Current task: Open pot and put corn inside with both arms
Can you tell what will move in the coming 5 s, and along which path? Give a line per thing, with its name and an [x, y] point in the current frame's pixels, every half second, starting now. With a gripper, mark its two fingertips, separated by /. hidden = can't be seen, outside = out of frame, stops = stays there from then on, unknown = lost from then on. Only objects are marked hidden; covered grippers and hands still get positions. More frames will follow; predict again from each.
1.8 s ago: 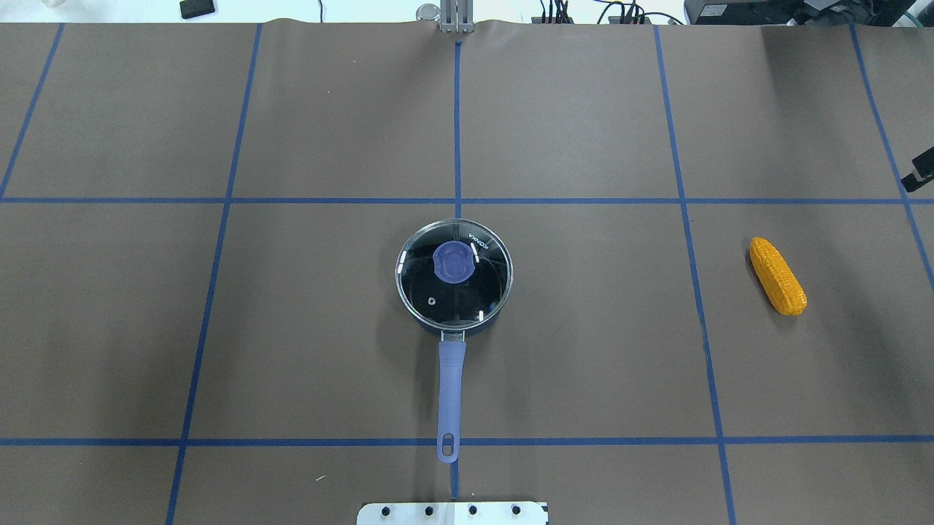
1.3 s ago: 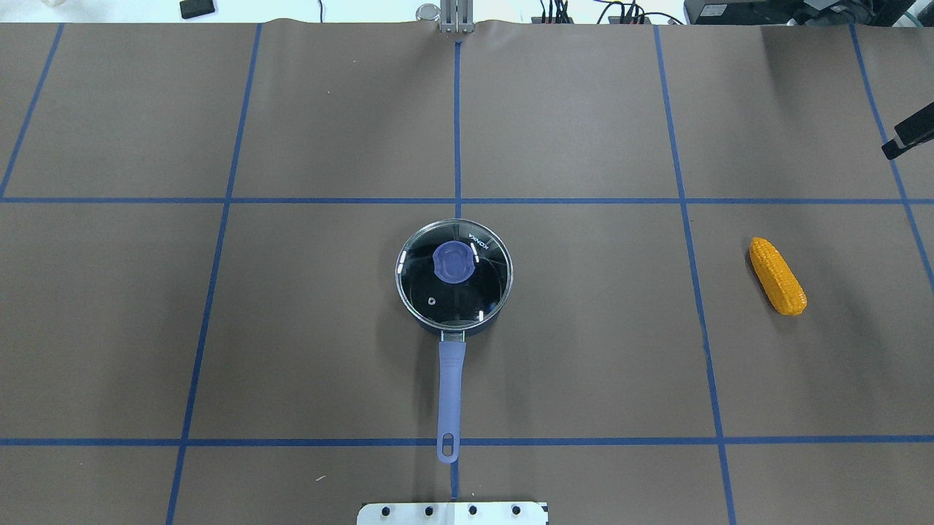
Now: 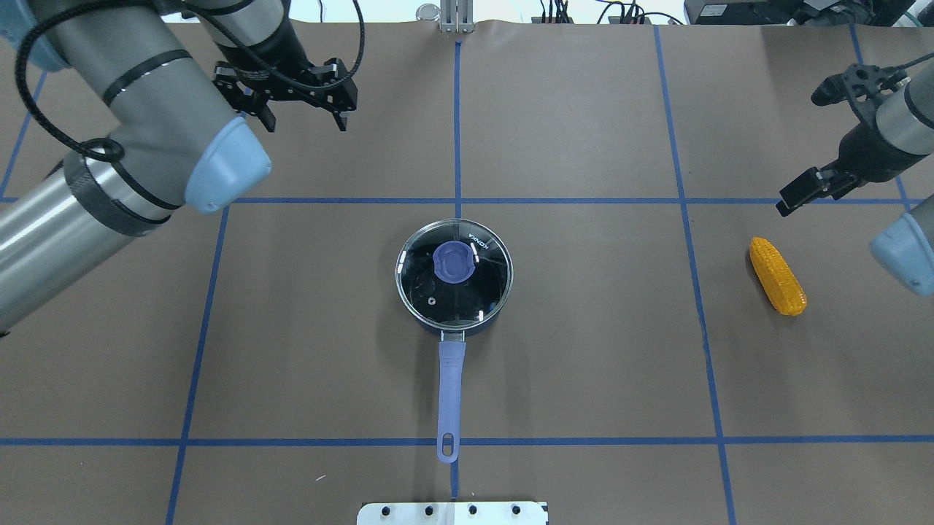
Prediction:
yellow corn cob: [778, 276] [778, 276] [778, 276] [778, 276] [778, 276] [778, 276] [777, 276] [773, 275] [764, 273] [753, 263] [731, 244]
robot's left gripper: [291, 131]/[357, 130] [372, 171]/[437, 174] [392, 192]/[456, 198] [406, 227]/[469, 234] [411, 244]/[473, 252] [412, 248]/[474, 257] [421, 253]/[481, 262] [424, 254]/[483, 262] [430, 256]/[477, 263] [434, 258]/[474, 264] [438, 255]/[477, 260]
robot's right gripper: [781, 216]/[830, 200] [777, 254]/[823, 237] [770, 274]/[815, 255] [756, 285]/[799, 264] [754, 288]/[796, 267] [758, 293]/[794, 274] [765, 295]/[791, 279] [766, 293]/[785, 281] [757, 289]/[774, 278] [745, 280]/[763, 269] [725, 261]/[743, 250]

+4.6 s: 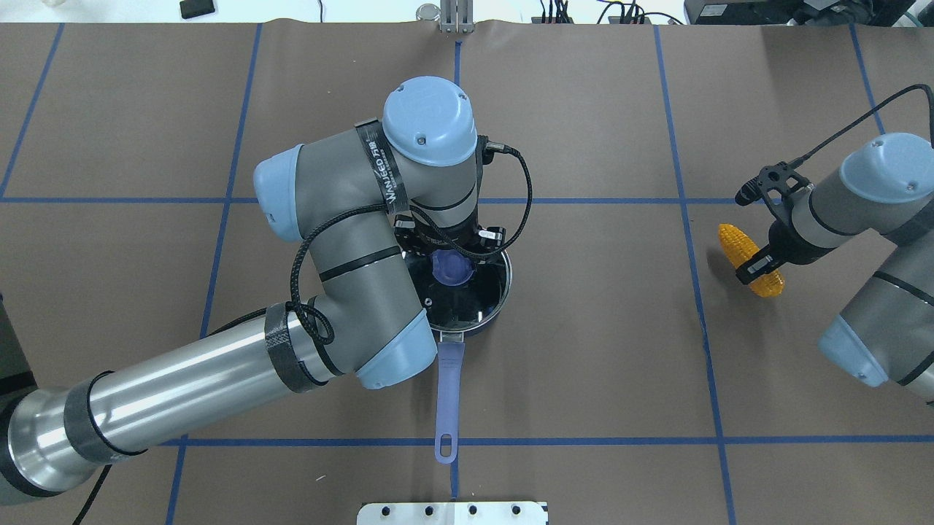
glass lid with blue knob: [452, 276] [451, 269] [414, 247] [336, 214] [260, 201] [186, 198] [134, 202] [115, 216] [118, 251] stops
yellow corn cob: [750, 261] [720, 239] [660, 220] [576, 226] [523, 236] [488, 249] [467, 264] [466, 281] [472, 279] stops
robot's left gripper: [435, 258]/[474, 264] [437, 252]/[477, 257] [396, 226]/[435, 233] [321, 191]/[358, 201] [243, 172]/[279, 185] [159, 165]/[193, 181] [108, 183]/[138, 199] [89, 201]/[118, 217] [75, 232]/[105, 246] [88, 232]/[122, 243] [45, 199]/[93, 213]
robot's right gripper: [742, 277]/[759, 265] [717, 257]/[735, 245] [654, 239]/[673, 228] [568, 243]/[587, 232] [503, 261]/[523, 248] [466, 273]/[486, 260] [459, 277]/[481, 262] [442, 279]/[488, 247] [443, 248]/[491, 217] [450, 233]/[498, 203] [531, 179]/[580, 152]

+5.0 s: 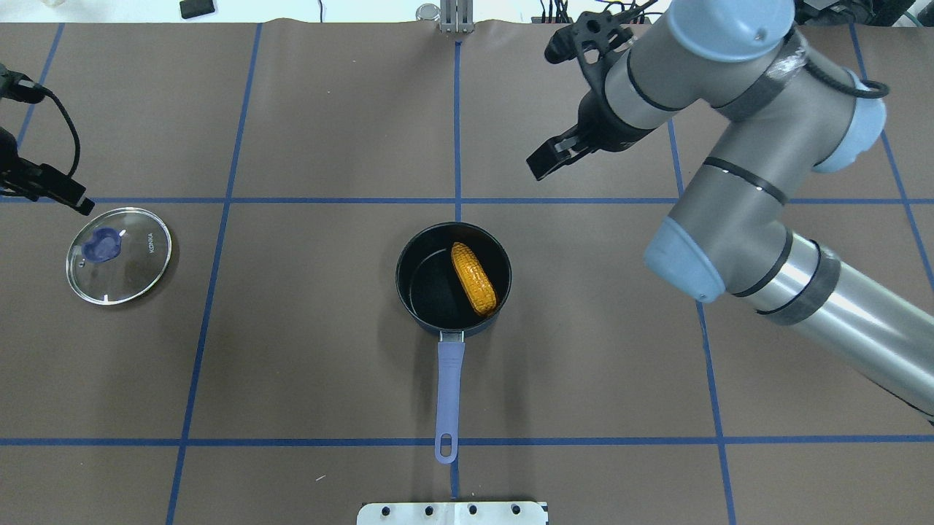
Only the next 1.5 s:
robot's left gripper: [40, 197]/[88, 210] outside/[2, 184] outside outside
robot's right gripper: [539, 174]/[589, 148] [666, 141]/[719, 123] [833, 160]/[891, 146] outside

